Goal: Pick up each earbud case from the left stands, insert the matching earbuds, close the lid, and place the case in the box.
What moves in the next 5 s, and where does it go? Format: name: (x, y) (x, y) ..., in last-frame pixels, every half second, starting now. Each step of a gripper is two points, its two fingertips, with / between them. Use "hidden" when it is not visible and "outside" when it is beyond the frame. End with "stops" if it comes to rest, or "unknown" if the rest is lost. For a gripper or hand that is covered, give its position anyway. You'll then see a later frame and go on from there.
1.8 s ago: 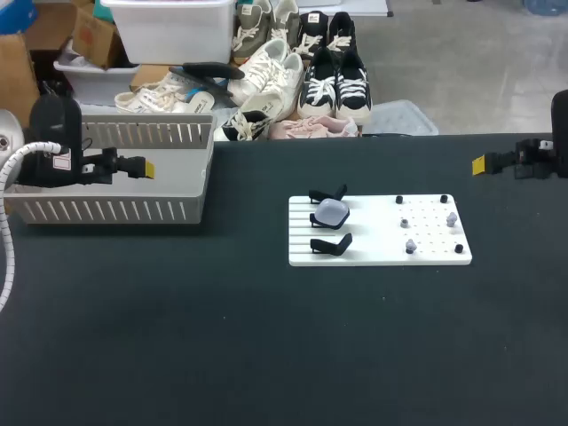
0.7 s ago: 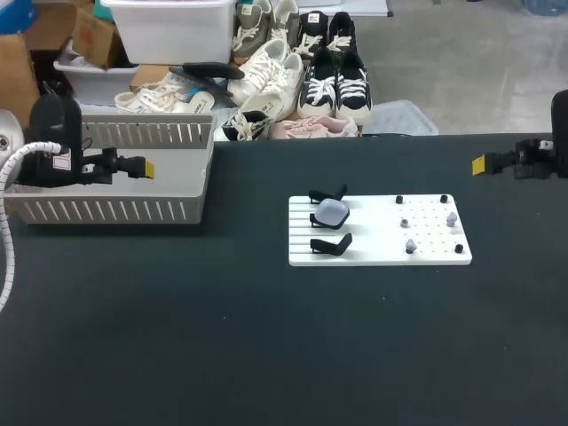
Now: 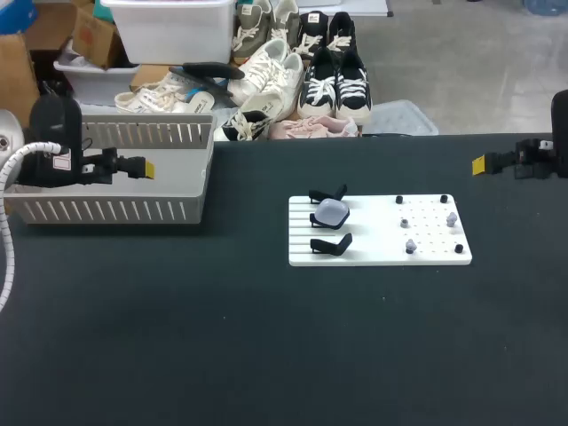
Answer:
robot's left gripper: (114, 186)/(154, 180) (127, 164)/(164, 175) (168, 145)/(190, 176) (213, 156)/(214, 197) (253, 176)/(251, 214) (274, 188)/(275, 217) (292, 197)/(293, 222) (305, 203)/(307, 221) (312, 206)/(316, 228) (319, 207)/(322, 228) (320, 211)/(323, 227)

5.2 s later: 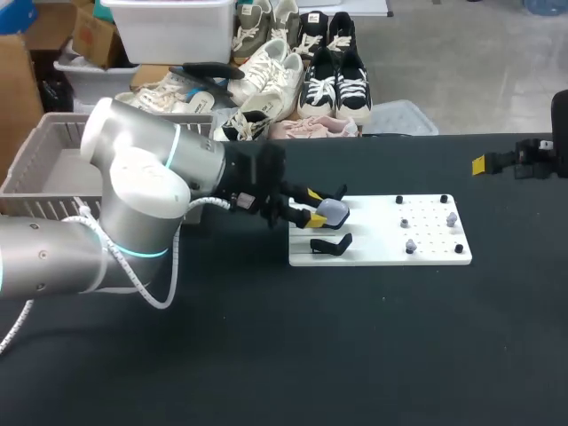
lavender earbud case: (332, 212) (332, 212) (330, 198) (329, 184) (328, 177) (328, 174) (328, 173) (317, 180) (312, 193) (314, 199) (318, 205)
robot's left gripper: (321, 212)/(323, 228) (324, 212)/(326, 228) (327, 214)/(329, 224) (323, 198)/(324, 208) (324, 171)/(325, 183) (323, 178)/(325, 189) (322, 177)/(324, 188) (311, 185)/(313, 196) (306, 199)/(308, 211) (312, 205)/(313, 216) (315, 209)/(315, 221)
robot's right gripper: (475, 175)/(513, 178) (475, 175)/(513, 178) (475, 175)/(513, 178) (475, 175)/(513, 178) (475, 175)/(513, 178) (475, 175)/(513, 178) (475, 175)/(513, 178) (446, 171)/(483, 172) (416, 190)/(452, 182) (387, 203)/(423, 191) (359, 213)/(397, 199)

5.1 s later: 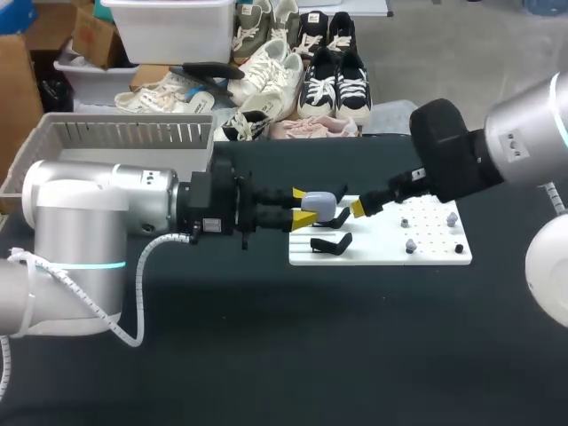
robot's right gripper: (356, 215)/(394, 201) (337, 225)/(376, 209) (327, 223)/(367, 210) (325, 220)/(364, 207) (324, 219)/(364, 206) (323, 218)/(364, 205) (323, 209)/(365, 195) (328, 177)/(370, 163) (396, 185)/(440, 163) (432, 215)/(479, 187) (436, 220)/(472, 201)

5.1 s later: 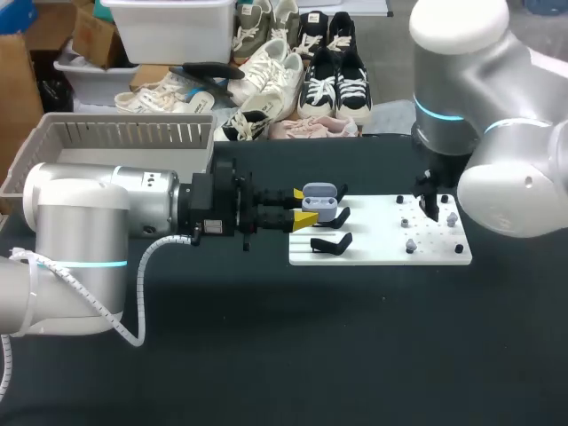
lavender earbud: (452, 218) (452, 218) (452, 218) hidden hidden hidden hidden hidden hidden (434, 219) (429, 215)
robot's right gripper: (438, 222)/(474, 204) (442, 225)/(465, 213) (443, 227)/(463, 217) (446, 226)/(463, 218) (447, 228)/(462, 221) (449, 228)/(461, 222) (450, 227)/(457, 223) (449, 223)/(456, 220) (440, 221)/(448, 218) (430, 227)/(438, 224) (427, 225)/(436, 222)

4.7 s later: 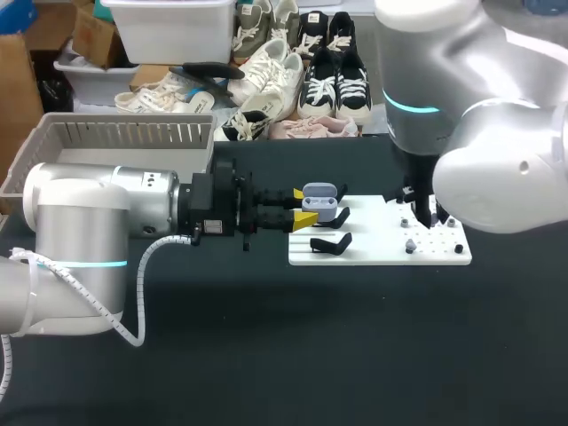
lavender earbud: (434, 220) (429, 217) (433, 224) (421, 211) (407, 186) (366, 177) (336, 188) (331, 190) (328, 189) (324, 191) (321, 193)
robot's right gripper: (431, 228)/(439, 225) (426, 223)/(436, 222) (432, 232)/(441, 234) (426, 224)/(436, 227) (406, 190)/(416, 193) (359, 179)/(369, 182) (331, 194)/(341, 195) (330, 193)/(340, 194) (327, 193)/(337, 194) (325, 199)/(335, 200) (320, 197)/(330, 198)

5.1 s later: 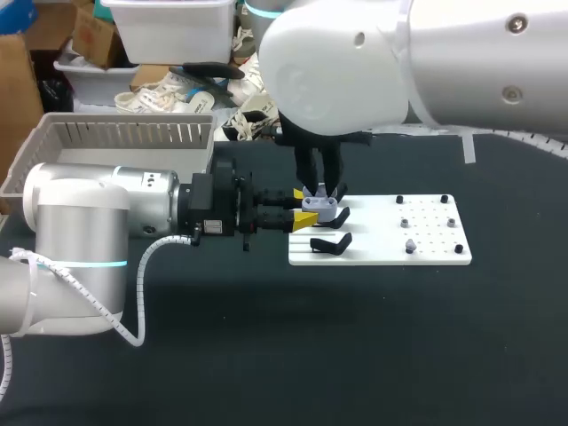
robot's right gripper: (320, 197)/(330, 198) (322, 197)/(331, 198) (323, 200)/(333, 201) (323, 203)/(333, 204) (320, 207)/(333, 207) (326, 189)/(342, 191) (367, 195)/(389, 198) (407, 217)/(433, 223) (416, 234)/(439, 241) (411, 245)/(433, 251) (407, 243)/(429, 249)

